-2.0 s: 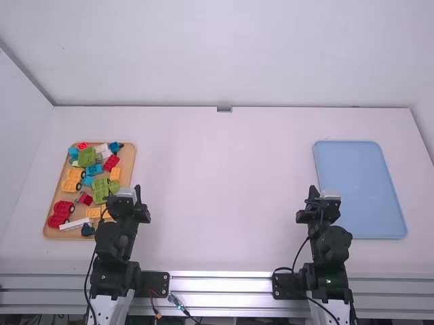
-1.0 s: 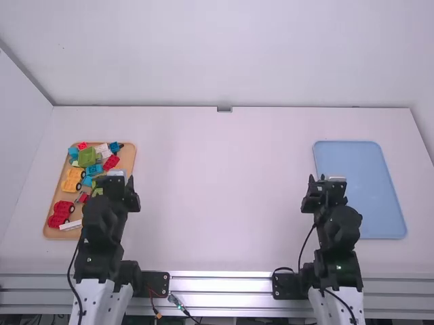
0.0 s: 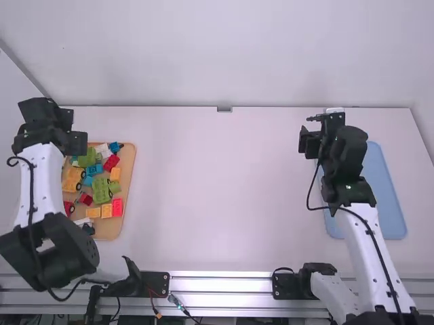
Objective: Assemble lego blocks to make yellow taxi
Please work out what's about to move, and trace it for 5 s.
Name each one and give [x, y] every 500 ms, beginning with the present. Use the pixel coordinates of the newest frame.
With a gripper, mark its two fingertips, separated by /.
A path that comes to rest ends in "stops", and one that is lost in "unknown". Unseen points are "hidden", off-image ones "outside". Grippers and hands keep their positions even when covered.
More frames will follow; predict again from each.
yellow wheeled lego base: [73, 180] [73, 180] [73, 180] [73, 180] [73, 180] [73, 177] [76, 163] [79, 148] [134, 156] [224, 178] [224, 182]
robot's left gripper: [52, 142]/[82, 143] [41, 165]/[69, 169] [52, 178]/[74, 182] [55, 179]/[76, 183] [60, 180]/[79, 184] [63, 182]/[81, 186] [66, 183]/[79, 186] [59, 170]/[72, 172] [128, 125]/[137, 133] [214, 166]/[213, 179] [218, 183]/[218, 196]
robot's right gripper: [304, 129]/[333, 126] [296, 116]/[329, 111] [291, 117]/[324, 111] stops

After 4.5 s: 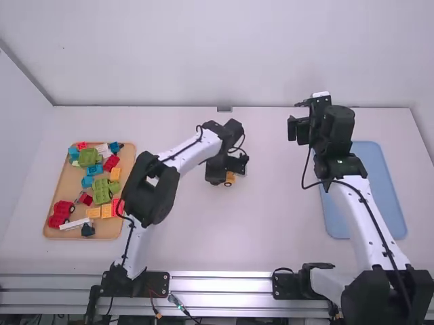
yellow wheeled lego base: [224, 178] [224, 182] [224, 186] stops
robot's left gripper: [214, 166]/[213, 179] [218, 183]/[218, 196] [219, 178]/[222, 202] [194, 143]/[206, 167] [89, 185]/[111, 164] [95, 216]/[102, 189] [89, 221]/[95, 202] [91, 222]/[95, 208] [95, 220]/[99, 208] [90, 213]/[97, 202] [88, 208]/[96, 199]

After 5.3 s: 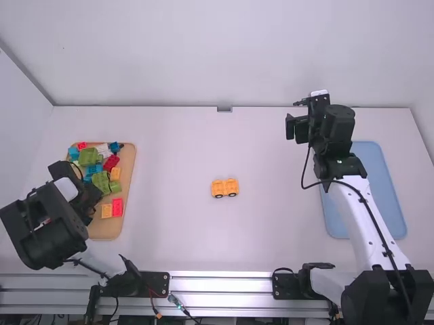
yellow lego brick: hidden hidden [149, 137] [198, 137] [217, 139] [221, 138] [222, 138] [232, 144] [253, 155] [262, 186] [260, 186]
robot's left gripper: [91, 206]/[97, 200] [88, 191]/[94, 185] [147, 138]/[153, 140] [210, 138]/[212, 145] [219, 139]/[219, 146] [222, 138]/[222, 145] [222, 136]/[222, 145] [219, 141]/[224, 159] [212, 137]/[223, 154] [197, 132]/[208, 149] [182, 132]/[188, 151]
robot's right gripper: [288, 115]/[321, 109] [280, 115]/[311, 105] [246, 121]/[263, 103] [229, 145]/[227, 123] [219, 149]/[217, 128] [218, 144]/[217, 129] [217, 139]/[217, 132] [234, 127]/[236, 123] [244, 152]/[248, 146] [257, 188]/[257, 181] [254, 189]/[254, 182]

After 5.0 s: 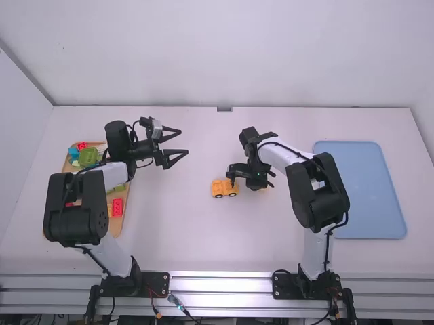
yellow lego brick: [260, 186] hidden [258, 186] [258, 186] [258, 186] [258, 186] [258, 186] [256, 188] [239, 184] [229, 188] [231, 187]
robot's left gripper: [182, 132]/[188, 151] [182, 132]/[188, 151] [184, 140]/[190, 157] [219, 167]/[219, 194] [219, 172]/[220, 196] [219, 173]/[220, 197] [218, 175]/[220, 199] [220, 174]/[221, 199] [226, 181]/[227, 198] [226, 185]/[226, 198] [226, 185]/[226, 198]
robot's right gripper: [254, 189]/[254, 182] [252, 195]/[251, 176] [250, 191]/[248, 168] [262, 172]/[262, 147] [255, 191]/[258, 166] [254, 197]/[256, 178] [255, 190]/[256, 183] [254, 191]/[255, 185] [240, 188]/[239, 181] [228, 192]/[226, 185] [233, 190]/[232, 183]

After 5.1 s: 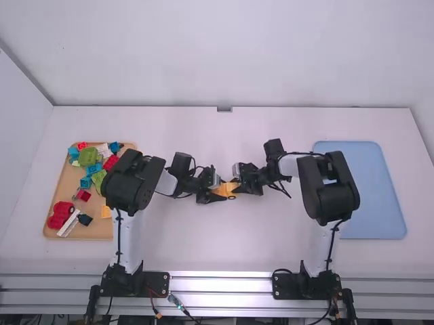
robot's left gripper: [226, 185]/[226, 198] [226, 184]/[227, 197] [226, 184]/[227, 197] [226, 184]/[227, 197] [227, 184]/[227, 197] [226, 186]/[226, 199] [217, 184]/[218, 206] [154, 166]/[172, 173] [93, 207]/[120, 196] [90, 214]/[107, 208] [97, 213]/[111, 210]
robot's right gripper: [232, 191]/[231, 184] [229, 190]/[229, 183] [231, 186]/[231, 170] [226, 186]/[226, 186] [231, 188]/[231, 188] [230, 190]/[232, 168] [233, 175]/[240, 150] [233, 170]/[241, 145] [233, 159]/[245, 136] [234, 156]/[247, 134] [234, 155]/[247, 132]

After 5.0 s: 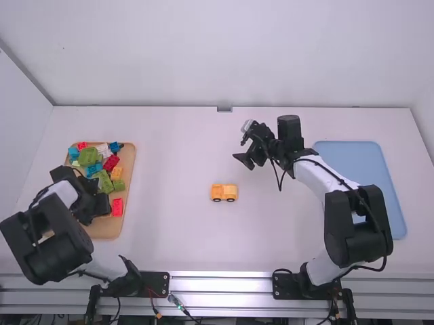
yellow lego brick: [106, 211] [104, 211] hidden hidden [167, 151] [194, 147] [216, 145] [218, 145] [218, 146] [227, 148] hidden
robot's left gripper: [97, 213]/[111, 210] [98, 211]/[110, 208] [102, 213]/[110, 211] [104, 201]/[110, 200] [148, 152]/[153, 157] [211, 148]/[213, 155] [221, 145]/[221, 153] [221, 144]/[221, 152] [221, 136]/[220, 162] [204, 154]/[214, 172] [162, 141]/[184, 155]
robot's right gripper: [234, 155]/[247, 132] [234, 155]/[247, 133] [234, 155]/[247, 133] [230, 146]/[245, 125] [222, 146]/[229, 121] [217, 162]/[215, 136] [217, 155]/[215, 136] [216, 152]/[215, 139] [216, 149]/[215, 141] [225, 144]/[228, 139] [211, 155]/[214, 148]

